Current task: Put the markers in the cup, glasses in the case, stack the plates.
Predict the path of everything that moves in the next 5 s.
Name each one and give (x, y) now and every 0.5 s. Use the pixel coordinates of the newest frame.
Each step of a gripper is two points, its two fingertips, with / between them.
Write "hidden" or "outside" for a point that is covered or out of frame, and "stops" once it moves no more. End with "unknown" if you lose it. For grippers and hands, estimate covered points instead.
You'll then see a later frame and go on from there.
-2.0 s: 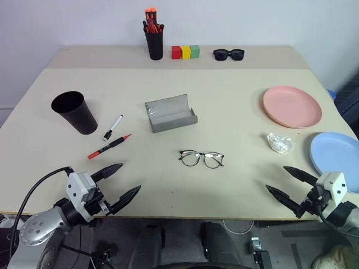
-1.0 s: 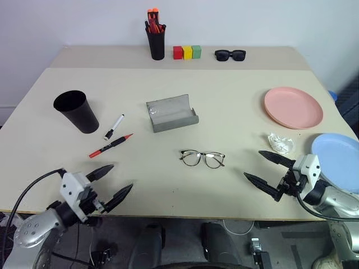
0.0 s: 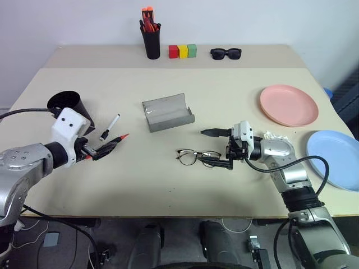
red and black marker: (109, 146) (109, 146) (109, 153) (134, 131) (42, 56) (35, 78) (47, 98) (56, 113) stops
left gripper: (96, 128)/(121, 138) (102, 133)/(119, 147) (112, 146)/(117, 149) (136, 124)/(141, 127) (30, 39)/(36, 41) (27, 70)/(33, 70) (39, 84)/(51, 80) (37, 82)/(70, 80) (68, 99)/(98, 98) (90, 114)/(117, 116) (98, 123)/(114, 128)
right gripper: (200, 132)/(197, 159) (197, 127)/(194, 153) (196, 120)/(191, 147) (200, 115)/(193, 142) (191, 98)/(183, 125) (187, 95)/(179, 124) (190, 96)/(182, 124) (193, 96)/(184, 124) (195, 96)/(185, 122) (197, 96)/(186, 122) (199, 96)/(188, 122)

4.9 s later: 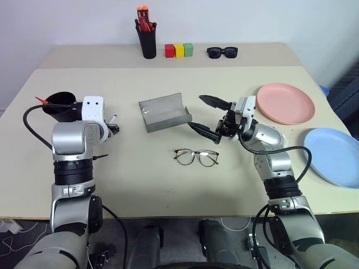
white marker with black cap: (107, 128) (107, 128) (119, 132) (117, 59) (61, 43) (37, 56) (43, 71) hidden (65, 119) stops
left gripper: (96, 123)/(116, 128) (104, 125)/(110, 127) (117, 128)/(123, 131) (111, 59)/(119, 59) (58, 47)/(65, 46) (35, 59)/(41, 58) (41, 73)/(48, 72) (41, 80)/(66, 78) (103, 70)/(129, 78) (152, 89)/(166, 104) (161, 114)/(167, 128)
right gripper: (199, 96)/(187, 122) (203, 96)/(191, 122) (205, 97)/(192, 122) (207, 103)/(196, 129) (197, 113)/(192, 141) (191, 113)/(187, 142) (189, 105)/(184, 135) (192, 108)/(186, 137) (207, 116)/(198, 142) (226, 127)/(213, 151) (238, 131)/(223, 154)

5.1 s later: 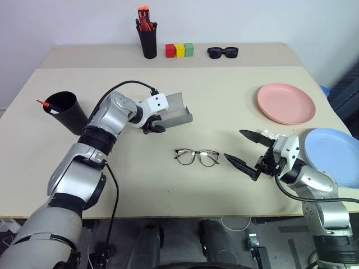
gray glasses case: (165, 114) (166, 118) (171, 118) (173, 122) (178, 126) stops
left gripper: (159, 117)/(166, 130) (168, 127)/(170, 139) (164, 129)/(166, 133) (167, 132)/(169, 138) (171, 134)/(172, 144) (175, 133)/(177, 149) (167, 140)/(168, 159) (154, 168)/(154, 188) (137, 177)/(140, 198) stops
right gripper: (239, 131)/(224, 154) (239, 130)/(224, 153) (240, 127)/(224, 149) (241, 129)/(225, 152) (242, 133)/(226, 155) (231, 139)/(217, 162) (206, 143)/(201, 168) (193, 143)/(193, 168) (194, 143)/(195, 168) (192, 146)/(194, 170) (192, 155)/(192, 160)

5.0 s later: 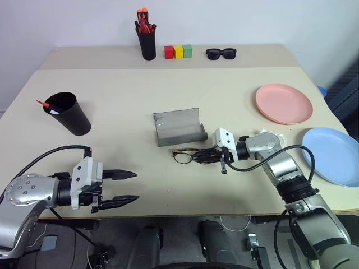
red and black marker: (58, 113) (58, 113) (54, 114) (52, 115) (52, 115) (52, 115) (53, 114) (59, 112) (65, 110) stops
gray glasses case: (180, 128) (180, 128) (178, 128) (176, 128) (177, 128) (177, 131) (178, 130) (182, 130) (186, 130) (187, 132) (189, 133)
thin-framed eyeglasses: (194, 156) (195, 131) (182, 126) (171, 123) (173, 130) (179, 135) (180, 135) (184, 134) (187, 134) stops
left gripper: (137, 175)/(140, 197) (140, 175)/(142, 196) (138, 179)/(142, 201) (136, 182)/(142, 205) (135, 185)/(142, 207) (136, 184)/(143, 206) (135, 146)/(143, 160) (146, 113)/(147, 115) (155, 102)/(156, 105) (163, 107)/(165, 110) (172, 113)/(173, 116)
right gripper: (192, 155)/(192, 160) (194, 129)/(194, 135) (181, 125)/(181, 130) (170, 122)/(170, 127) (171, 129)/(171, 134) (175, 128)/(174, 144) (208, 111)/(203, 133) (261, 146)/(245, 165) (269, 146)/(248, 165) (265, 148)/(245, 168) (260, 150)/(241, 171)

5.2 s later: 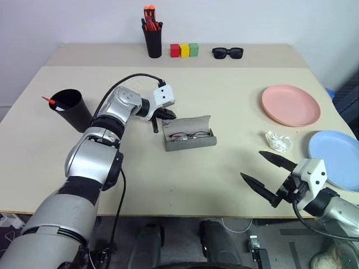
blue plate: (342, 161) (342, 161) (342, 161) (342, 161) (342, 160) (343, 140) (328, 105) (295, 99) (290, 102) stops
crumpled white tissue: (278, 141) (278, 141) (278, 141) (278, 141) (278, 141) (278, 141) (277, 141) (275, 140) (277, 140) (274, 140) (276, 107)
left gripper: (175, 115)/(176, 118) (180, 125)/(182, 128) (201, 127)/(203, 131) (224, 128)/(223, 143) (214, 137)/(211, 164) (212, 134)/(211, 162) (207, 128)/(210, 155) (197, 124)/(206, 149) stops
right gripper: (259, 151)/(240, 173) (273, 148)/(251, 166) (298, 148)/(273, 161) (321, 152)/(293, 160) (317, 153)/(300, 159) (313, 139)/(309, 141) (298, 108)/(294, 111) (273, 103)/(266, 106) (279, 104)/(263, 115) (274, 129)/(261, 138) (277, 104)/(266, 109)

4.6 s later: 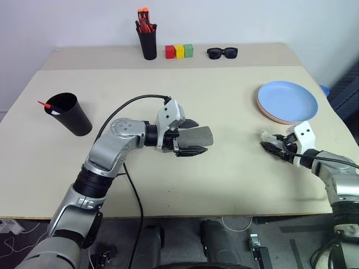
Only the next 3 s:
crumpled white tissue: (274, 140) (277, 99) (274, 102) (274, 107) (274, 107) (275, 108) (277, 109)
left gripper: (199, 125)/(208, 149) (196, 123)/(206, 147) (187, 119)/(199, 141) (161, 115)/(179, 133) (127, 139)/(145, 156) (115, 150)/(134, 167) (117, 149)/(137, 165)
right gripper: (273, 135)/(260, 143) (278, 96)/(268, 100) (274, 96)/(264, 99) (270, 102)/(253, 115) (282, 141)/(263, 156) (296, 164)/(275, 179) (303, 169)/(282, 183)

